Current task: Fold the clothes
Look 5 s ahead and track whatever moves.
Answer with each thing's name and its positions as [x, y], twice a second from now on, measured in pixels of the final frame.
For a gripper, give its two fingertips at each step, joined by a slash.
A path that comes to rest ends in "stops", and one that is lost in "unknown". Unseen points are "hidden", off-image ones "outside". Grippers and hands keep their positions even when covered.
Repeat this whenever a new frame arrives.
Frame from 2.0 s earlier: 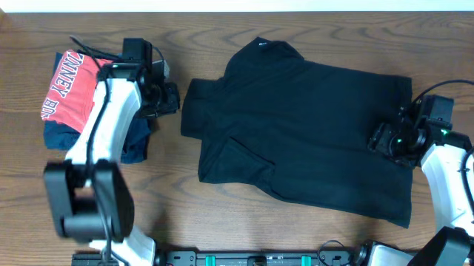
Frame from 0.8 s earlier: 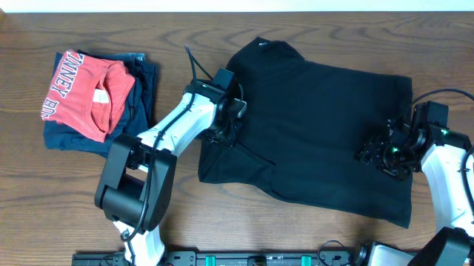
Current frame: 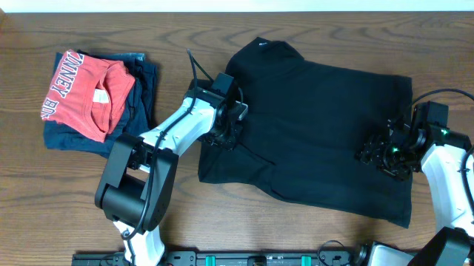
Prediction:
black T-shirt: [305, 132] [305, 132] [305, 132] [305, 132] [305, 132] [305, 132] [305, 132] [305, 130] [304, 126] [302, 120] [301, 114]
robot's left gripper: [226, 143]/[236, 147] [229, 144]/[235, 147] [229, 153]/[229, 153] [228, 142]/[237, 146] [230, 151]/[231, 151] [228, 148]/[228, 148] [223, 153]/[224, 153] [222, 152]/[223, 152] [218, 151]/[218, 151] [216, 127]/[217, 128] [215, 107]/[216, 107]
robot's right gripper: [357, 156]/[377, 167] [357, 156]/[377, 167] [358, 156]/[377, 167] [358, 155]/[378, 166] [358, 155]/[378, 166] [367, 157]/[392, 175] [401, 192]/[412, 212] [394, 216]/[400, 229] [407, 213]/[407, 213] [410, 179]/[410, 179] [408, 146]/[408, 146]

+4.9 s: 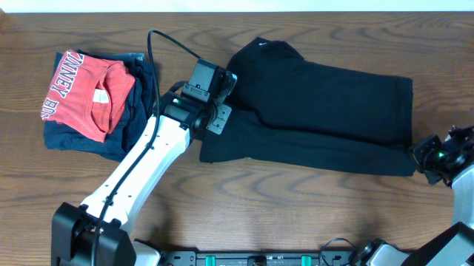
black T-shirt: [301, 114] [301, 113] [301, 113] [301, 113] [299, 114] [295, 122] [292, 129] [290, 136] stops
robot's left gripper: [215, 109]/[216, 109] [209, 105]/[224, 113] [196, 126]/[216, 134] [195, 153]/[216, 159] [206, 161]/[207, 162] [196, 169]/[196, 170] [179, 180]/[193, 183] [194, 111]/[219, 116] [232, 59]/[254, 68] [246, 56]/[266, 65] [253, 62]/[260, 65]
robot's right gripper: [408, 149]/[408, 149] [405, 130]/[415, 146] [395, 145]/[408, 164] [387, 164]/[403, 187] [384, 164]/[400, 187] [392, 184]/[392, 184] [404, 187]/[416, 208] [402, 136]/[417, 150] [386, 118]/[403, 132] [388, 130]/[404, 144] [391, 132]/[408, 146]

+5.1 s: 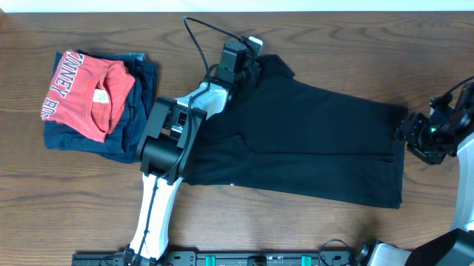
black T-shirt: [289, 138] [289, 137] [289, 140] [289, 142] [289, 143] [289, 144] [286, 151] [283, 156] stops
robot's left gripper: [255, 62]/[259, 64] [255, 54]/[256, 54] [243, 81]/[244, 81] [240, 80]/[241, 81] [238, 83]/[239, 83] [235, 82]/[236, 82] [219, 109]/[220, 110] [207, 135]/[208, 135] [202, 135]/[210, 138] [204, 135]/[214, 139] [216, 156]/[222, 158]
robot's right gripper: [391, 133]/[408, 146] [399, 121]/[418, 134] [408, 104]/[427, 116] [403, 101]/[418, 111] [400, 107]/[404, 109] [410, 105]/[410, 105] [408, 122]/[408, 122] [420, 154]/[420, 154] [414, 156]/[433, 169] [393, 155]/[414, 172] [392, 170]/[410, 192]

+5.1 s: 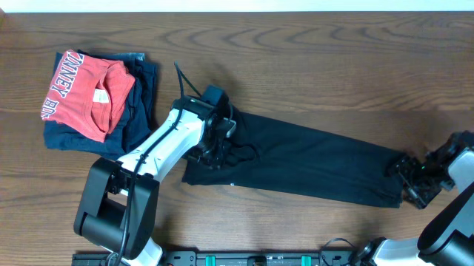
black T-shirt: [283, 158] [283, 158] [290, 155] [289, 153] [275, 151] stops
robot's left gripper: [216, 165]/[217, 165] [218, 161]/[219, 162] [222, 135]/[226, 137] [221, 137]/[224, 138] [220, 138]/[224, 140] [218, 135]/[222, 138] [216, 138]/[221, 141] [216, 140]/[220, 142] [216, 140]/[220, 142] [214, 143]/[219, 145] [209, 139]/[216, 143]
robot's right gripper: [387, 175]/[405, 197] [388, 173]/[400, 188] [386, 177]/[386, 177] [411, 155]/[411, 155] [349, 140]/[349, 140] [301, 134]/[318, 136] [306, 136]/[331, 139] [302, 142]/[314, 144] [310, 136]/[310, 136] [303, 161]/[322, 161] [296, 171]/[312, 169]

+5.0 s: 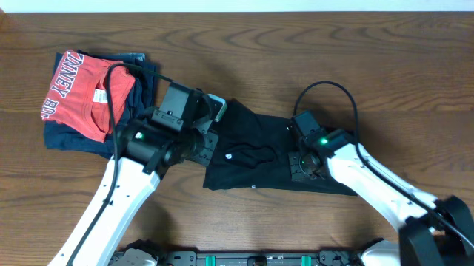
robot's right gripper: [296, 171]/[312, 169] [299, 170]/[311, 169] [304, 164]/[304, 164] [282, 165]/[282, 165] [275, 159]/[297, 155] [286, 132]/[307, 131] [301, 133]/[301, 133] [294, 116]/[294, 116] [285, 138]/[299, 136] [274, 173]/[291, 167] [288, 173]/[288, 173]

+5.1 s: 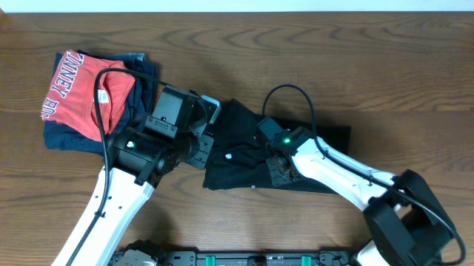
black T-shirt: [267, 149] [267, 149] [267, 149] [267, 149] [267, 149] [268, 149] [270, 151] [282, 151] stops
robot's left gripper: [200, 139]/[213, 145] [194, 137]/[211, 143] [187, 137]/[205, 143] [177, 132]/[216, 143] [181, 128]/[218, 133] [186, 141]/[217, 140] [203, 148]/[225, 148] [218, 152]/[235, 150] [191, 139]/[212, 138] [191, 140]/[215, 136] [225, 143]/[244, 139]
robot's right gripper: [289, 174]/[289, 174] [272, 172]/[292, 165] [286, 175]/[286, 175] [283, 175]/[283, 175] [287, 154]/[302, 152] [311, 147]/[325, 148] [310, 147]/[324, 148] [310, 147]/[324, 148] [304, 145]/[305, 145] [298, 154]/[298, 154] [298, 153]/[298, 153]

